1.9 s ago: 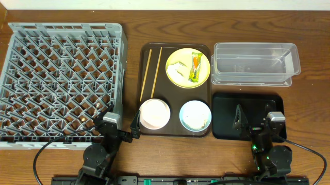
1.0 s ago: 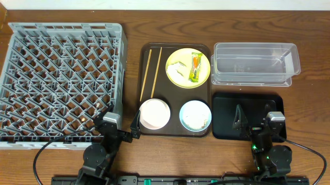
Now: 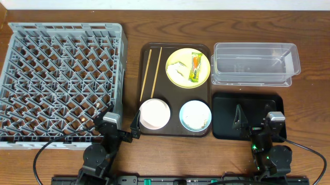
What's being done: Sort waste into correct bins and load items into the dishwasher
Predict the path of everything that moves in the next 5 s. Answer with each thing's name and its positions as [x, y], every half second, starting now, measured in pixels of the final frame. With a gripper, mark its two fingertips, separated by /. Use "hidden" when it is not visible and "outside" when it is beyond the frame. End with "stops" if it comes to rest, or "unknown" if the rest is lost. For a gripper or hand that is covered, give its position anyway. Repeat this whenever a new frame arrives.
white cup: [155, 113] [155, 113] [155, 113] [155, 113] [155, 113] [155, 113] [155, 113] [157, 111] [166, 98] [175, 85] [169, 88]
left gripper: [112, 105]/[139, 110] [112, 105]/[139, 110] [112, 105]/[139, 110] [112, 105]/[139, 110] [112, 105]/[139, 110] [118, 103]/[144, 112] [98, 111]/[128, 117] [101, 117]/[134, 124] [123, 102]/[139, 110] [146, 86]/[145, 96] [126, 77]/[125, 81]
right gripper: [238, 105]/[267, 104] [228, 114]/[253, 104] [233, 107]/[237, 95] [202, 79]/[201, 72] [170, 92]/[170, 83] [164, 109]/[160, 98] [165, 110]/[161, 101] [161, 111]/[157, 104] [173, 96]/[172, 94] [185, 80]/[188, 84] [177, 81]/[180, 84]

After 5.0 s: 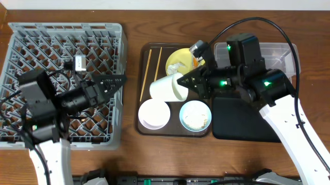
white cup: [169, 88] [157, 89] [148, 97] [146, 98] [144, 97] [143, 95] [143, 93] [137, 87] [105, 116] hidden [102, 131]
left gripper: [126, 77]/[125, 81] [140, 89]/[138, 91] [145, 99]/[142, 99] [145, 101]/[142, 100] [146, 103]/[142, 101] [146, 102]/[142, 101] [145, 100]/[142, 100] [141, 93]/[137, 91] [107, 112]/[110, 123] [98, 118]/[101, 132] [103, 119]/[100, 134]
right gripper: [177, 81]/[180, 84] [164, 78]/[167, 81] [155, 84]/[158, 86] [154, 84]/[157, 86] [153, 84]/[156, 86] [154, 81]/[158, 89] [157, 76]/[163, 93] [178, 77]/[172, 90] [174, 99]/[177, 106] [172, 103]/[178, 110] [172, 102]/[178, 109]

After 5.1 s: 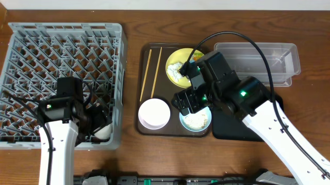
crumpled white napkin: [176, 70] [176, 70] [176, 70] [178, 69] [185, 63] hidden [240, 62] [240, 62] hidden hidden [242, 63]
green and orange snack wrapper: [195, 67] hidden hidden hidden [195, 67] [195, 67] [195, 67] [195, 67] [226, 50] hidden [230, 63]
left gripper: [105, 119]/[100, 135] [118, 111]/[114, 126] [131, 102]/[129, 118] [140, 96]/[139, 112] stops
right gripper: [172, 102]/[178, 109] [172, 89]/[177, 98] [173, 75]/[176, 86] [176, 68]/[177, 75] [188, 62]/[189, 68] [202, 61]/[204, 69] [183, 71]/[198, 69] [188, 72]/[198, 70] [227, 56]/[232, 55] [212, 66]/[214, 74] [183, 106]/[185, 116]

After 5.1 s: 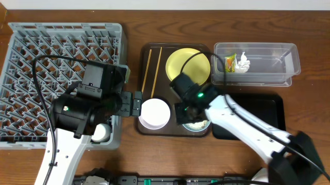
light blue bowl: [195, 116] [197, 114] [198, 112] [215, 109] [230, 105] [234, 105] [234, 106] [233, 107] [232, 107] [226, 108] [210, 105]
rice food scraps: [195, 120] [198, 118] [200, 116] [219, 117] [237, 119] [242, 120] stops
right gripper: [178, 112]/[181, 122] [182, 110]/[184, 118] [186, 108]/[189, 113] [208, 106]/[210, 110] [230, 102]/[232, 105] [236, 102]/[237, 105] [235, 103]/[237, 107] [235, 105]/[236, 108] [233, 104]/[235, 108] [224, 106]/[226, 110] [201, 108]/[204, 112]

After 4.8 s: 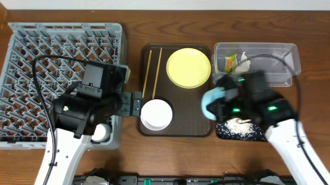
light blue bowl: [215, 104] [199, 108] [190, 105] [192, 107] stops
left gripper: [140, 96]/[139, 112] [140, 96]/[139, 112] [140, 96]/[139, 112] [140, 96]/[139, 112] [140, 96]/[139, 112] [140, 96]/[139, 112] [140, 96]/[139, 112] [141, 96]/[140, 112] [142, 95]/[141, 112] [147, 79]/[159, 84] [150, 76]/[162, 79]
right gripper: [207, 107]/[209, 111] [190, 111]/[193, 115] [178, 101]/[185, 114] [189, 101]/[197, 117] [212, 98]/[230, 106] [233, 100]/[261, 98] [235, 110]/[268, 106] [232, 107]/[263, 102] stops

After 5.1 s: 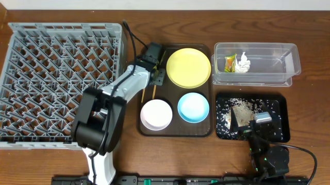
wooden chopstick: [157, 73] [157, 73] [156, 75] [153, 78] [144, 65] [127, 74] [111, 83] stops
wooden chopstick: [146, 76] [144, 77] [144, 77] [144, 77] [144, 77] [144, 77] [144, 77] [144, 77] [145, 77] [127, 78] [116, 79]
left gripper: [150, 77]/[161, 79] [149, 77]/[162, 79] [150, 78]/[161, 80] [151, 79]/[156, 81] [144, 70]/[149, 71] [135, 70]/[145, 71] [126, 69]/[140, 71] [138, 74]/[151, 76] [142, 76]/[150, 78] [125, 75]/[131, 76] [114, 75]/[120, 76]

